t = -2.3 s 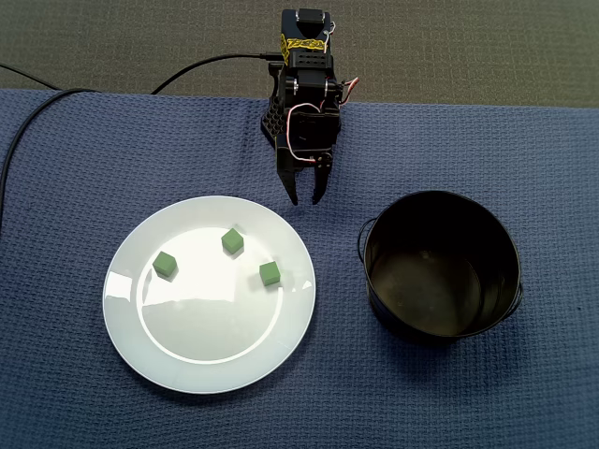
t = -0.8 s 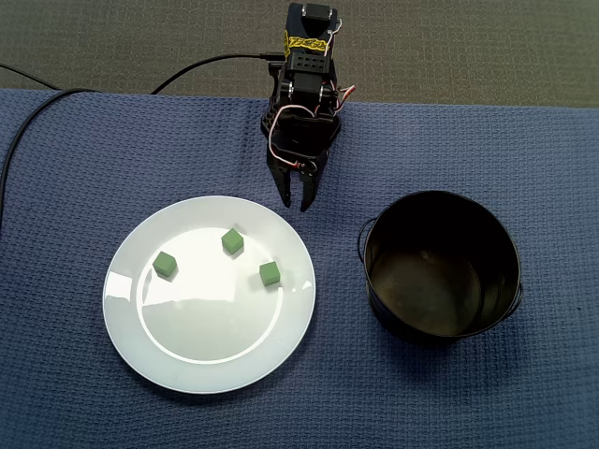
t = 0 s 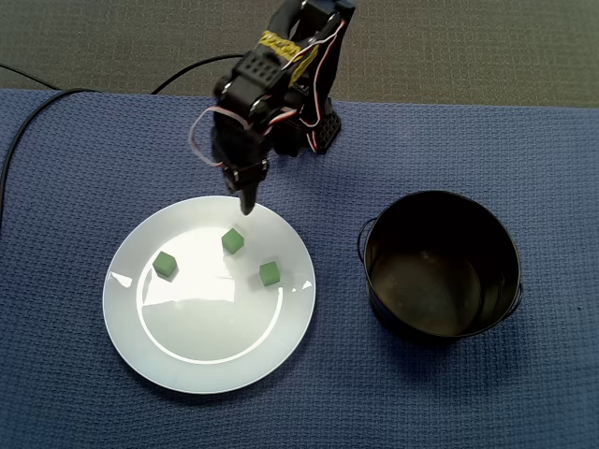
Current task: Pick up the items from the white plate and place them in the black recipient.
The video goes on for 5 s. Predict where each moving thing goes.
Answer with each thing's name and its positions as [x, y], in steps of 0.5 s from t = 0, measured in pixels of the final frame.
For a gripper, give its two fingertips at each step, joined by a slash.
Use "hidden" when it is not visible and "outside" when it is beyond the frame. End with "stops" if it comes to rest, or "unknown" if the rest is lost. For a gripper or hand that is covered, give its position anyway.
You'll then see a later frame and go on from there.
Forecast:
green cube: [232, 241] [231, 239] [229, 237] [274, 238] [379, 251] [433, 268] stops
green cube: [270, 273] [270, 273] [270, 273] [270, 273] [270, 273] [270, 273] [270, 273] [270, 273] [270, 272] [270, 265] [318, 234]
gripper: [229, 194]/[233, 203] [219, 224]/[224, 233] [220, 236]/[224, 243] [230, 227]/[231, 230] [403, 259]/[405, 261] [425, 253]/[458, 272] [263, 247]/[259, 281] [265, 246]/[264, 277] [268, 257]/[269, 276] [267, 261]/[267, 264] [306, 231]/[307, 232]

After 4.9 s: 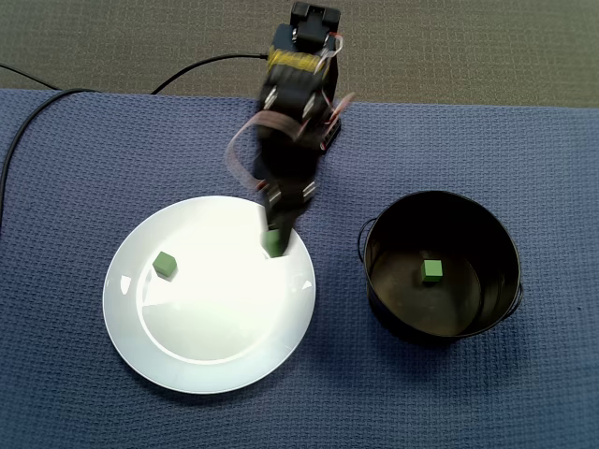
green cube: [273, 243] [416, 250] [448, 284] [445, 297] stops
green cube: [165, 264] [165, 264] [165, 264] [165, 264] [165, 264] [166, 266] [166, 266] [167, 260] [145, 239] [347, 227] [457, 254]
gripper: [270, 239]/[271, 241] [436, 250]/[439, 252] [437, 247]/[476, 268] [229, 215]/[221, 245] [196, 242]/[169, 269] [190, 247]/[165, 275] [179, 248]/[164, 266] [176, 250]/[173, 253] [143, 236]/[141, 238] [338, 230]/[340, 230] [467, 249]/[470, 249]

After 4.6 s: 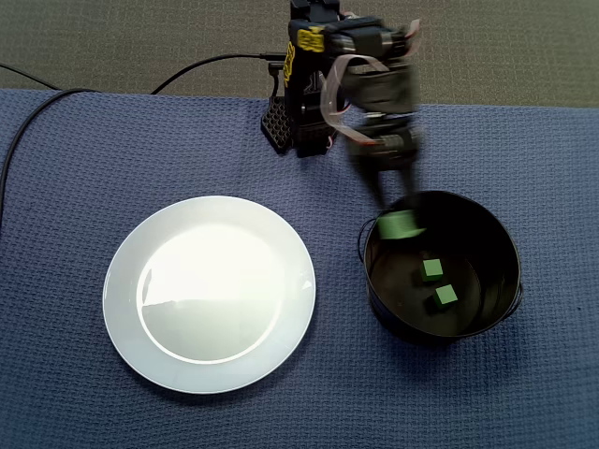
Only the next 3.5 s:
green cube: [400, 225] [471, 261] [468, 275] [465, 286] stops
gripper: [400, 224]/[402, 224] [464, 260]/[467, 260] [439, 267]/[475, 274] [282, 243]/[321, 249] [288, 246]/[305, 248] [298, 241]/[298, 241] [293, 198]/[293, 198] [291, 198]/[293, 198]

